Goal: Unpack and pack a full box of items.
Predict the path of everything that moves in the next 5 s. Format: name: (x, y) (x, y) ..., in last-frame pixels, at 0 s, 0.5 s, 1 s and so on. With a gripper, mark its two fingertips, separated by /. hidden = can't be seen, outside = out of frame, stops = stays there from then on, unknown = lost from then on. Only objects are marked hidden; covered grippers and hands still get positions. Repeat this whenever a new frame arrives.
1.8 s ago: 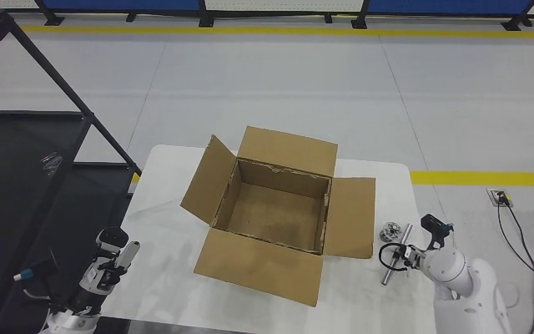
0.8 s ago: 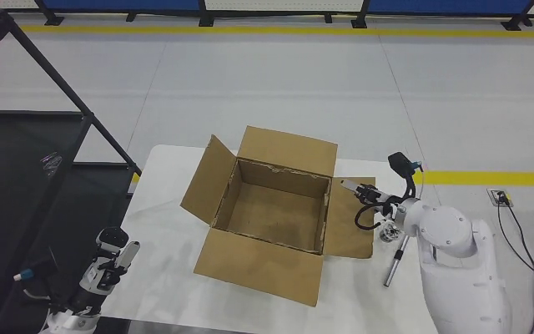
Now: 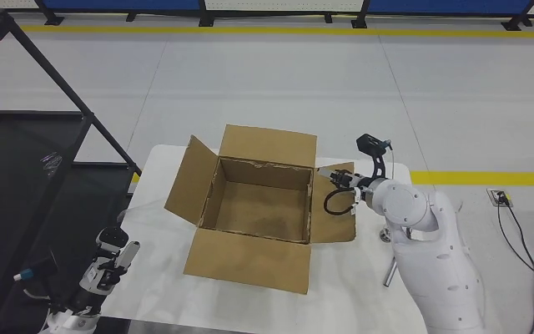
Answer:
metal rod with black band: (398, 255) (398, 255) (398, 255) (398, 255) (398, 255) (398, 255) (398, 255) (401, 250) (415, 230) (413, 203) (344, 156)
robot's right gripper: (317, 169)/(353, 183) (348, 174)/(390, 187) (368, 198)/(415, 211) (379, 206)/(427, 222) (392, 243)/(442, 255) (396, 252)/(419, 258) (391, 252)/(409, 257) (391, 253)/(406, 257) (401, 249)/(402, 250) (421, 199)/(422, 199) (340, 158)/(341, 158)

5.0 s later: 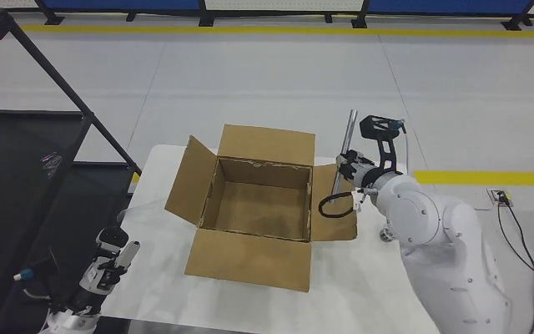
metal rod with black band: (344, 156) (303, 164) (284, 165) (271, 165) (265, 166) (262, 166) (262, 173) (262, 181) (263, 189) (263, 199) (265, 213)
robot's right gripper: (340, 158)/(341, 158) (292, 166)/(293, 166) (291, 167)/(292, 167) (271, 164)/(272, 163) (258, 166)/(259, 165) (258, 166)/(259, 165) (257, 168)/(258, 168) (258, 176)/(259, 176) (262, 182)/(263, 182) (265, 197)/(266, 196) (265, 213)/(265, 212)

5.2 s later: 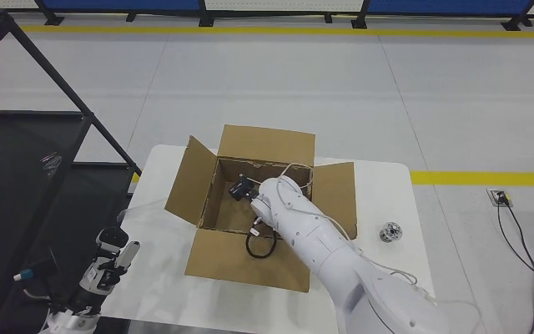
cylindrical metal coupling: (390, 232) (390, 232) (390, 232) (390, 232) (390, 232) (390, 232) (390, 232) (393, 224) (386, 179) (305, 152) (267, 170)
robot's right gripper: (259, 219)/(270, 208) (236, 210)/(263, 183) (228, 170)/(268, 145) (283, 172)/(334, 153) (375, 192)/(434, 201) (372, 222)/(418, 238) (372, 223)/(410, 240) (384, 223)/(400, 231) (384, 178)/(403, 184) (295, 143)/(316, 138) (262, 191)/(276, 182)

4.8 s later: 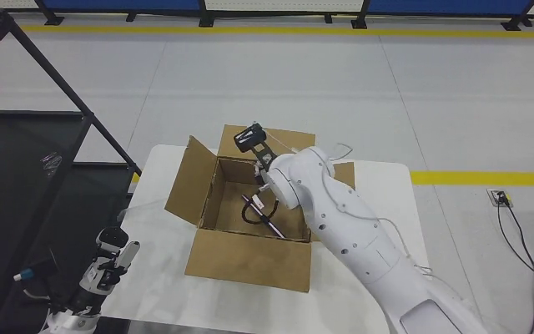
robot's left gripper: (115, 228)/(136, 245) (115, 228)/(136, 245) (115, 228)/(136, 245) (115, 228)/(136, 245) (115, 228)/(136, 245) (115, 228)/(136, 245) (115, 228)/(136, 245) (115, 228)/(136, 245) (114, 227)/(135, 244) (117, 207)/(137, 224) (123, 205)/(141, 223)
robot's right gripper: (258, 174)/(274, 164) (266, 204)/(280, 196) (263, 211)/(281, 200) (254, 211)/(283, 194) (243, 207)/(280, 184) (221, 188)/(260, 165) (215, 186)/(255, 162) (215, 186)/(255, 162) (211, 186)/(252, 162) (202, 171)/(250, 148) (218, 184)/(268, 159)

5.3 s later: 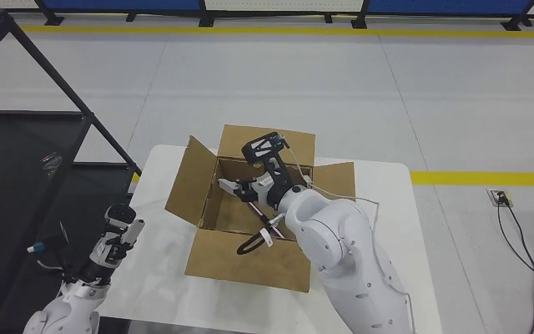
cardboard box: (259, 208) (259, 208) (264, 208) (264, 208) (258, 208) (255, 209) (255, 209) (255, 209) (255, 209) (258, 197) (258, 190)
robot's left gripper: (123, 205)/(141, 223) (161, 190)/(176, 207) (199, 195)/(215, 222) (218, 199)/(237, 223) (221, 201)/(241, 220) (221, 200)/(240, 214) (217, 196)/(233, 212) (183, 221)/(190, 241) (204, 259)/(207, 286) (203, 242)/(194, 272) (202, 225)/(190, 254)
robot's right gripper: (217, 185)/(267, 160) (264, 188)/(306, 171) (350, 186)/(389, 191) (322, 187)/(350, 192) (276, 182)/(305, 179) (252, 186)/(287, 183) (252, 189)/(287, 187) (257, 167)/(293, 165) (283, 142)/(315, 153) (302, 134)/(327, 154) (300, 133)/(313, 157)

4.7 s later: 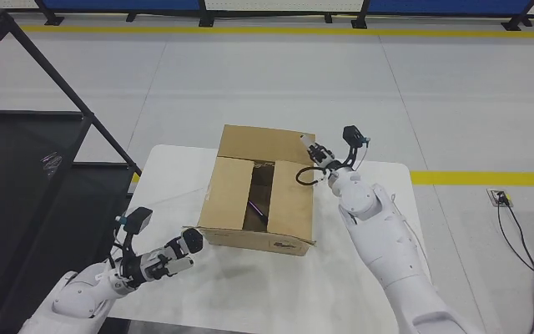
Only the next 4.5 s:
cardboard box: (259, 191) (258, 190) (259, 194) (256, 200) stops
clear tape strip: (154, 208) (154, 208) (154, 208) (154, 208) (154, 208) (154, 208) (154, 208) (154, 208) (151, 200) (135, 179)
robot's left gripper: (201, 234)/(189, 264) (205, 220)/(197, 247) (216, 208)/(222, 229) (225, 202)/(238, 222) (228, 197)/(243, 215) (199, 183)/(211, 195) (162, 216)/(162, 212) (170, 216)/(165, 200) (167, 203)/(154, 182) (146, 175)/(130, 165)
robot's right gripper: (301, 136)/(323, 156) (303, 128)/(312, 151) (302, 116)/(309, 135) (282, 134)/(296, 150) (270, 162)/(289, 181) (271, 170)/(289, 191) (267, 170)/(286, 190) stops

